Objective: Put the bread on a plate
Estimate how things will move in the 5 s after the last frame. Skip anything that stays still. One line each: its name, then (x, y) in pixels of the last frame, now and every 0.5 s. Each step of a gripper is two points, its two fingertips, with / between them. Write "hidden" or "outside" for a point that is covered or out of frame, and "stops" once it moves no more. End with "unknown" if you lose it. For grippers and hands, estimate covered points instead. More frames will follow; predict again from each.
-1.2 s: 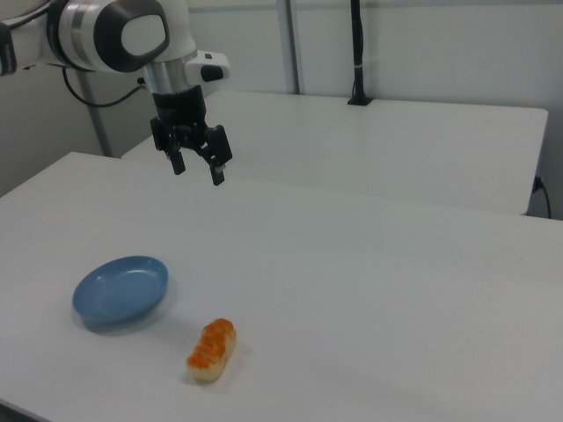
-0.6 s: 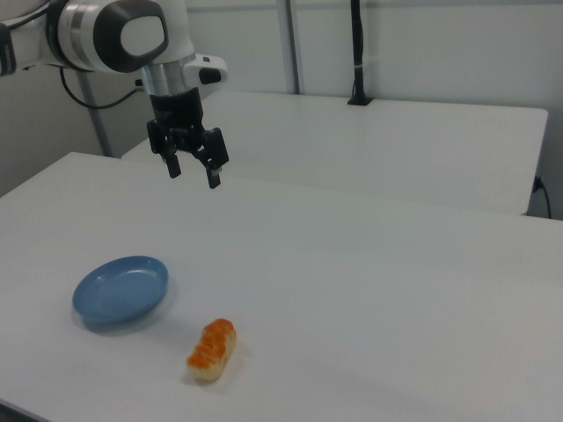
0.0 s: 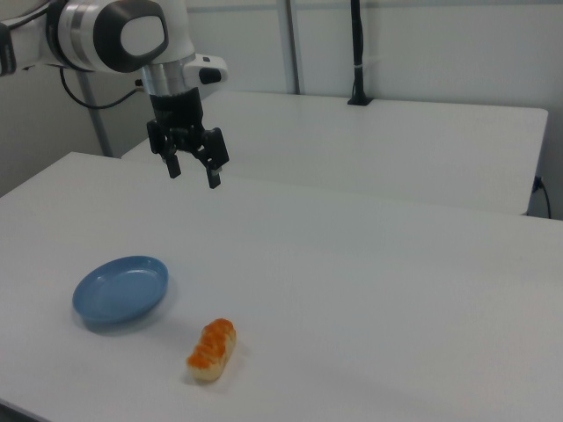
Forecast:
bread roll with orange top: (212, 350) (212, 350) (212, 350) (212, 350) (212, 350) (212, 350) (212, 350) (213, 350) (217, 339) (199, 320) (160, 298)
gripper: (213, 186)/(176, 178) (217, 187)/(179, 179) (215, 215)/(177, 206) (214, 264)/(176, 253) (221, 303)/(183, 291) (219, 338)/(180, 328) (232, 357)/(188, 350) (233, 359)/(191, 352) (223, 356)/(202, 351) (213, 308)/(192, 303) (162, 274)/(142, 273)

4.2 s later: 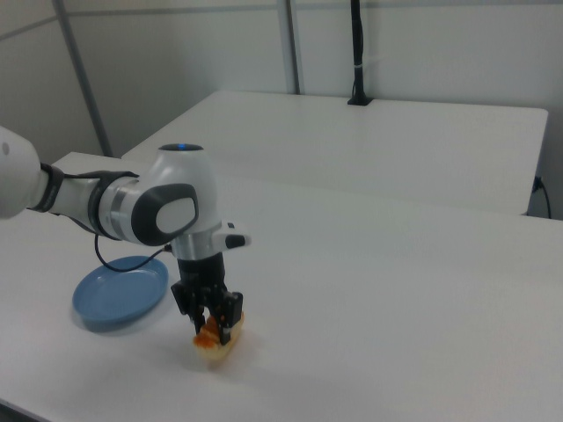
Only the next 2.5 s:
bread roll with orange top: (219, 332) (181, 310) (142, 288) (126, 283) (123, 289) (120, 295)
gripper: (224, 343)/(203, 337) (193, 284)/(172, 281) (142, 279)/(122, 277) (133, 285)/(107, 281) (138, 276)/(112, 272) (169, 233)/(138, 228)

